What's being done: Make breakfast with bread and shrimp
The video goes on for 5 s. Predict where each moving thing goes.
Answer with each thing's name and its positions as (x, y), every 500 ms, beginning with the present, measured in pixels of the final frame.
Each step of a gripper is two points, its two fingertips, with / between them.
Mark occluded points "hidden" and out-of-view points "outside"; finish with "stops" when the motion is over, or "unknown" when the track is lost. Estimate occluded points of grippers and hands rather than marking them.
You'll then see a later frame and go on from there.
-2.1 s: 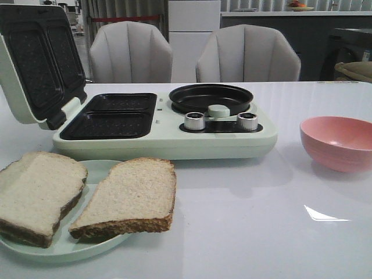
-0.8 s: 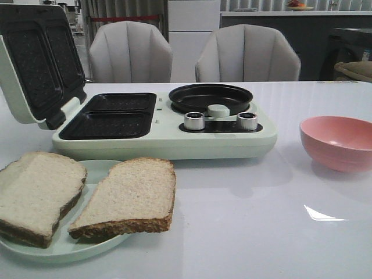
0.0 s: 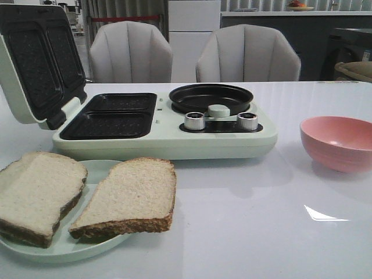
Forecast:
pale bread slice: (37, 196) (37, 196) (37, 196) (37, 196) (37, 196) (37, 196) (40, 189) (48, 145) (82, 61) (98, 56) (111, 71)
robot's left gripper: outside outside outside outside outside (2, 201)/outside (5, 203)/outside (4, 135)/outside (55, 30)/(52, 45) (91, 25)/(90, 36) (117, 63)/(117, 72)

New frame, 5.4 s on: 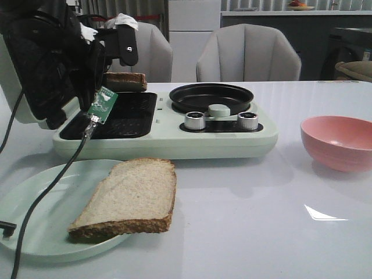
pale bread slice: (121, 83) (123, 88) (125, 93) (127, 98) stops
robot's left gripper: (109, 80)/(110, 89) (106, 75)/(115, 103) (86, 29)/(111, 52) outside outside outside outside outside outside stops
robot's right gripper: outside outside outside outside outside outside outside outside outside (322, 91)/(366, 112) (203, 138)/(241, 158)

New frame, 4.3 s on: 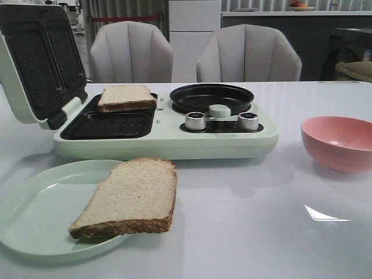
brown-crusted bread slice: (130, 197) (130, 197) (130, 197) (123, 162) (116, 126) (108, 91) (101, 98) (105, 116) stops
robot's right gripper: outside (240, 130)/(281, 149) (160, 159)/(193, 182) (147, 175)/(173, 195) (141, 158)/(155, 169) (114, 52)/(126, 65) (108, 67)/(120, 78) (113, 71)/(138, 87) (153, 7)/(183, 15) outside outside

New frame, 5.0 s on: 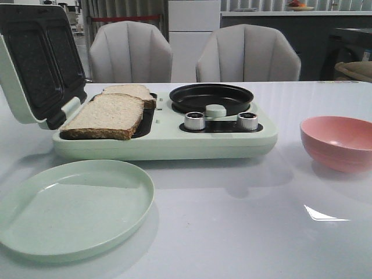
mint green sandwich maker lid: (40, 64) (40, 64) (40, 64) (40, 64) (40, 64) (40, 64) (40, 64) (75, 71) (108, 97) stops
robot's left gripper: outside outside outside outside outside outside (4, 47)/(13, 24) (66, 29)/(74, 6) (127, 87)/(141, 71) (113, 67)/(126, 51) outside

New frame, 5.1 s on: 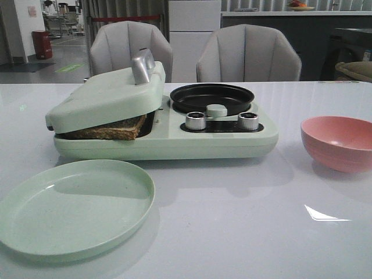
pink bowl: (341, 143) (341, 143) (341, 143) (341, 143) (341, 143) (341, 143) (341, 143) (341, 143) (320, 97) (289, 30) (241, 29)
orange shrimp: hidden hidden hidden hidden hidden hidden hidden hidden hidden (277, 30) (237, 50)
robot's right gripper: outside outside outside outside outside (368, 36)/outside outside (353, 137)/outside (360, 127)/(371, 128) (318, 23)/(328, 25) (257, 4)/(267, 3)

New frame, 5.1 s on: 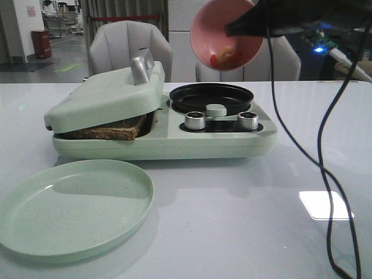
pink bowl: (227, 34) (207, 57) (204, 33) (246, 39) (287, 45) (329, 50) (334, 111) (338, 145) stops
orange shrimp: (224, 56) (211, 83) (206, 95) (206, 96) (207, 98) stops
robot's right gripper: (246, 21)/(255, 18) (215, 31)/(221, 23) (213, 2)/outside (243, 8)/(253, 5) (262, 25)/(272, 26) (354, 51)/(365, 53) (366, 125)/outside (357, 136)/outside (360, 26)/outside outside outside

